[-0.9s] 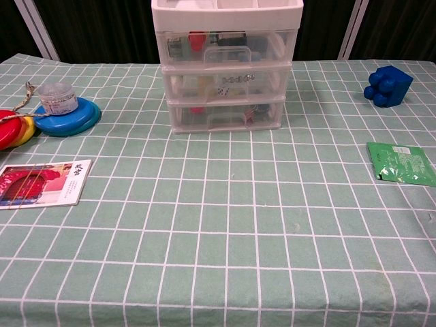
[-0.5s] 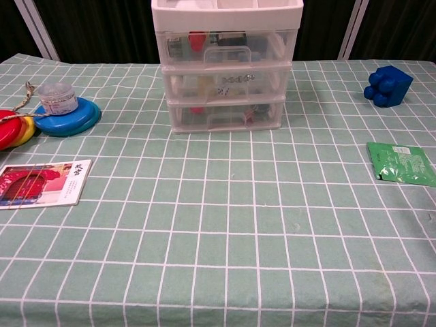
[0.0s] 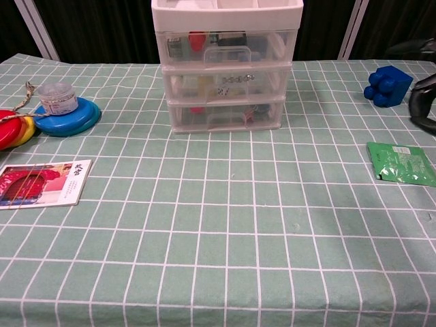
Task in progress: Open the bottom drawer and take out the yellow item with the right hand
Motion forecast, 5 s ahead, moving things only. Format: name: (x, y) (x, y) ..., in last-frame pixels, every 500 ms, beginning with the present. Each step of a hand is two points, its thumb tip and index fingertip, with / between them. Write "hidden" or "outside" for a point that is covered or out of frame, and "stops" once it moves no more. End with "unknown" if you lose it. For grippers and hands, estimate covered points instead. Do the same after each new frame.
clear plastic bottom drawer: (225, 108) (225, 108) (225, 108) (225, 108) (224, 106) (219, 108) (219, 119) (219, 119) (219, 119) (218, 125) (217, 136)
yellow candy packet: hidden hidden hidden hidden hidden hidden (220, 110) (220, 110) (220, 110) (222, 113) (222, 125)
white plastic drawer cabinet: (227, 61) (227, 61) (227, 61) (227, 61) (224, 60) (219, 61) stops
black and silver robot hand: (412, 119)/(387, 52) (280, 127)/(266, 104) (232, 135)/(225, 117) (218, 138)/(215, 123) (210, 138)/(206, 123) (208, 142)/(201, 127) (210, 160)/(204, 140) (246, 140)/(232, 117) (267, 131)/(248, 107) (265, 144)/(243, 134) (267, 162)/(240, 153)

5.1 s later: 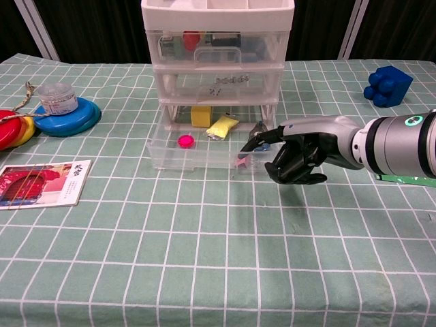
clear plastic bottom drawer: (217, 139) (216, 148) stops
yellow candy packet: (222, 127) (222, 134) (222, 134) (222, 134) hidden hidden hidden hidden (216, 150) (225, 203) (221, 221)
black and silver robot hand: (267, 166)/(240, 156) (270, 167)/(240, 149) (253, 146)/(212, 100) (232, 132)/(185, 110) (223, 140)/(185, 129) (223, 144)/(201, 134) (222, 143)/(208, 133) (220, 136)/(200, 127) (228, 156)/(199, 147) (265, 189)/(214, 153) (301, 174)/(219, 101)

